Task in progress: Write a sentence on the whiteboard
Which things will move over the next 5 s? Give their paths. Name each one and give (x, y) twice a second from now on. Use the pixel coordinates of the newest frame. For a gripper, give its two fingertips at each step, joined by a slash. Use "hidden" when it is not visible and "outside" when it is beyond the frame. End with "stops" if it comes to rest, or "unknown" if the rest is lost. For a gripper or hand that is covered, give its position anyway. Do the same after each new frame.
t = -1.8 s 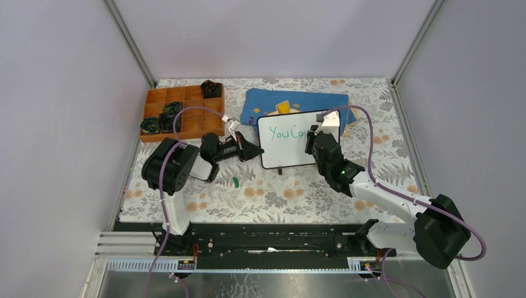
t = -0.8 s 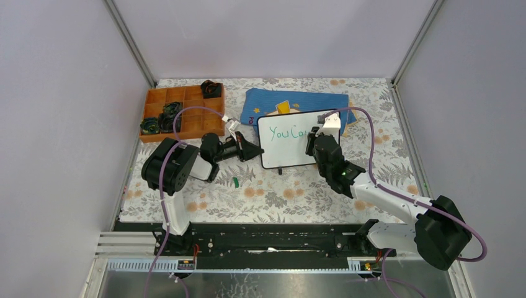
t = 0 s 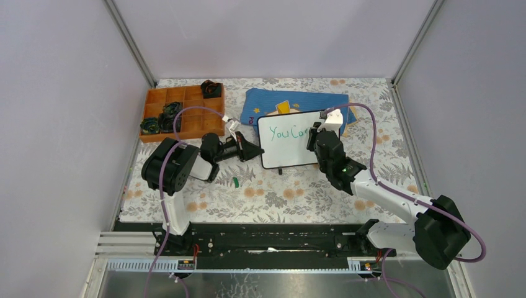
green marker: (314, 133) (315, 133) (316, 135) (321, 134) (328, 131) stops
robot's right gripper: (312, 130)/(314, 130) (313, 131)/(315, 131) (314, 134)/(316, 134) (318, 133)/(321, 133) (327, 129)/(329, 130) (327, 127)/(329, 127) (326, 124)/(328, 124) (325, 125)/(327, 125) (325, 131)/(328, 131) stops

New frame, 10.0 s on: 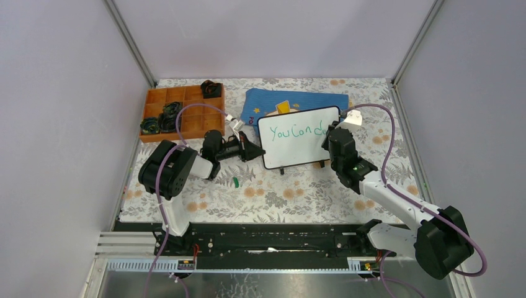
green marker: (330, 133) (329, 133) (320, 137) (311, 143) (305, 146) (331, 136) stops
robot's right gripper: (329, 131)/(332, 131) (327, 131)/(329, 131) (331, 129)/(333, 129) (307, 139)/(310, 139) (300, 144)/(302, 144) (328, 133)/(331, 134) stops

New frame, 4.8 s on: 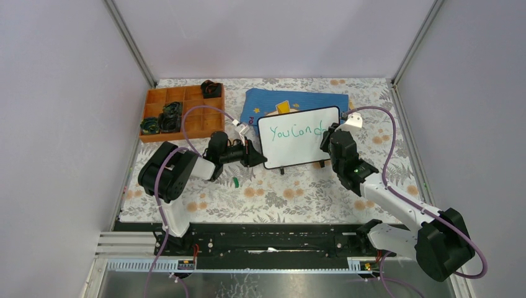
green marker: (328, 134) (327, 134) (328, 133) (316, 139) (298, 152) (288, 159) stops
robot's right gripper: (326, 133)/(328, 133) (325, 134)/(327, 134) (325, 133)/(327, 133) (312, 135)/(314, 135) (292, 155)/(294, 154) (284, 157)/(287, 156) (281, 153)/(283, 152) (282, 154)/(284, 154) (283, 157)/(285, 156) (284, 159)/(286, 159) (288, 160)/(290, 159)

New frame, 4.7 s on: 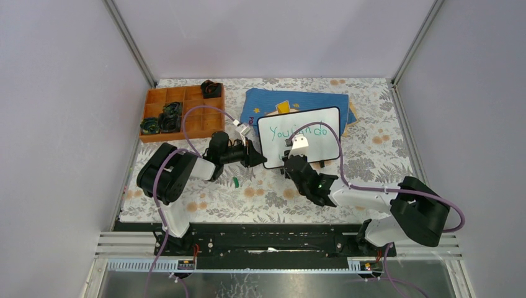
robot's right gripper: (287, 160)/(289, 159) (285, 159)/(287, 158) (280, 156)/(282, 155) (281, 156)/(284, 155) (284, 155)/(286, 154) (289, 152)/(291, 152) (289, 147)/(291, 146) (288, 148)/(291, 148) (290, 157)/(292, 157) (290, 157)/(292, 157) (290, 152)/(293, 152)

